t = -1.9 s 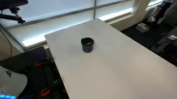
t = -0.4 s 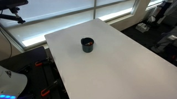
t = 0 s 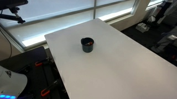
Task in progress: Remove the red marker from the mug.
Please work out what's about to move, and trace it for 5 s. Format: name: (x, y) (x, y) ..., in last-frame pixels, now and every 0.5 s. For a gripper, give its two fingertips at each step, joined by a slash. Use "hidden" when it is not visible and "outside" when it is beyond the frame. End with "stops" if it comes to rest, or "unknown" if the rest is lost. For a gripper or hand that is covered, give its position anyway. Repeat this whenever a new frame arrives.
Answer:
gripper: outside outside (91, 21)/(85, 18) (91, 33)/(85, 29) (97, 32)/(92, 28) (95, 34)/(92, 30) (94, 35)/(92, 30) (89, 41)/(89, 36) (91, 44)/(92, 39) (90, 45)/(92, 40) (89, 43)/(91, 37)

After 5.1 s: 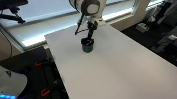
red-capped marker: (89, 43) (89, 43) (89, 43) (89, 43) (89, 43) (89, 43) (89, 43) (90, 43) (90, 44) (90, 45) (92, 45)
gripper: (89, 43)/(90, 37) (87, 37)/(89, 31) (88, 37)/(89, 31) (88, 39)/(89, 35) (89, 39)/(89, 37) (89, 41)/(90, 38) (90, 41)/(91, 39) (91, 41)/(92, 39) (91, 43)/(91, 41) (89, 48)/(89, 45) (92, 47)/(92, 45)

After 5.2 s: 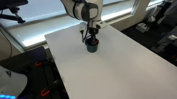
red-capped marker: (93, 44) (94, 44) (93, 41) (92, 38) (94, 37) (99, 39) (106, 47) (106, 53) hidden (110, 58) (110, 58)
dark teal mug: (92, 45) (92, 45) (92, 45) (91, 45) (91, 45) (91, 45) (91, 45) (104, 45) (155, 44) (91, 45) (91, 45)
gripper: (93, 47)/(92, 45) (93, 46)/(93, 45) (93, 46)/(92, 45) (92, 42)/(91, 40) (90, 37)/(89, 36) (98, 41)/(98, 39) (102, 50)/(103, 48) (104, 55)/(105, 54) (105, 57)/(107, 55) stops

